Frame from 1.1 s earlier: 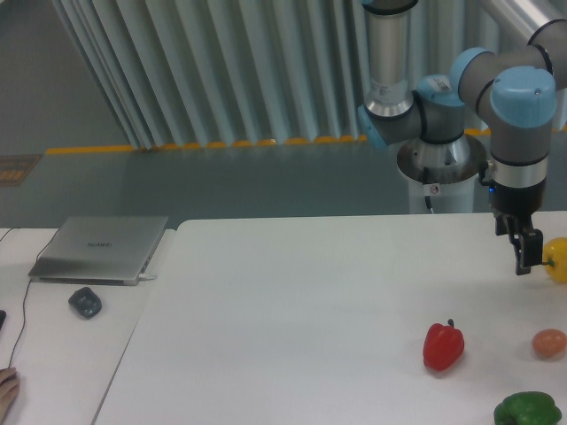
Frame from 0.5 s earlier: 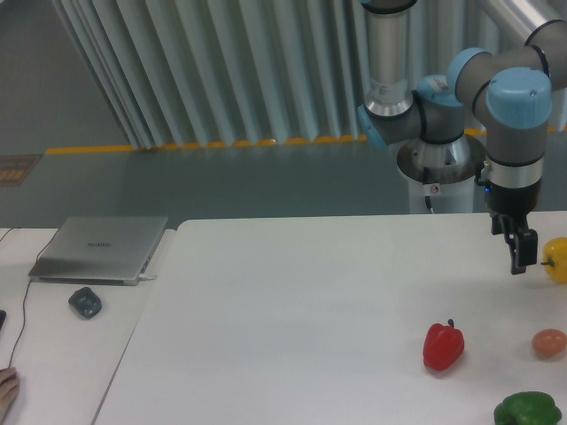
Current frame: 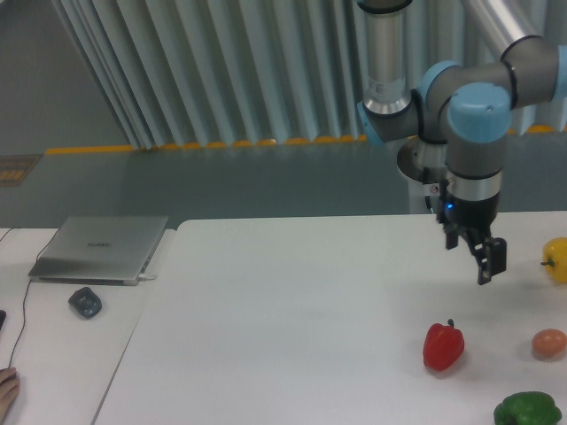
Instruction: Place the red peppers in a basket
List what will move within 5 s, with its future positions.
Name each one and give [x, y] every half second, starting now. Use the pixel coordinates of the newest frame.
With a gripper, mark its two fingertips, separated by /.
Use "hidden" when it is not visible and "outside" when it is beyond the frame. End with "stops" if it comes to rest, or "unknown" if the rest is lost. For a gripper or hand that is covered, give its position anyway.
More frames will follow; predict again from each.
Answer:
red bell pepper: [443, 346] [443, 346] [443, 346] [443, 346] [442, 346] [441, 346] [439, 339] [469, 319] hidden hidden hidden
gripper: [484, 277]/[457, 244] [460, 311]/[419, 287] [467, 334]/[420, 316] [465, 347]/[420, 327] [461, 351]/[417, 331] [459, 357]/[415, 337] [443, 352]/[431, 346] [462, 328]/[449, 323] [556, 297]/[541, 291] outside outside

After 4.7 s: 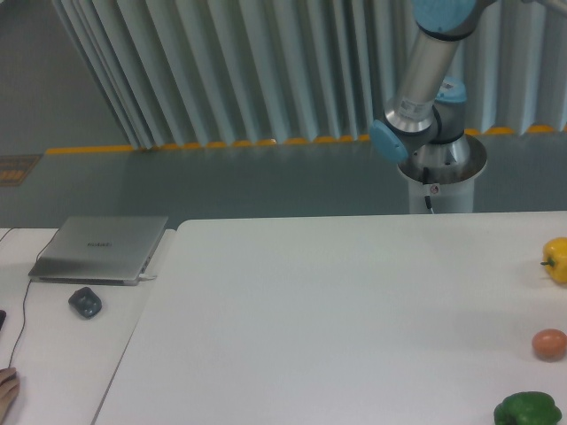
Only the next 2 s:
gripper: outside outside outside outside outside/[562, 222]

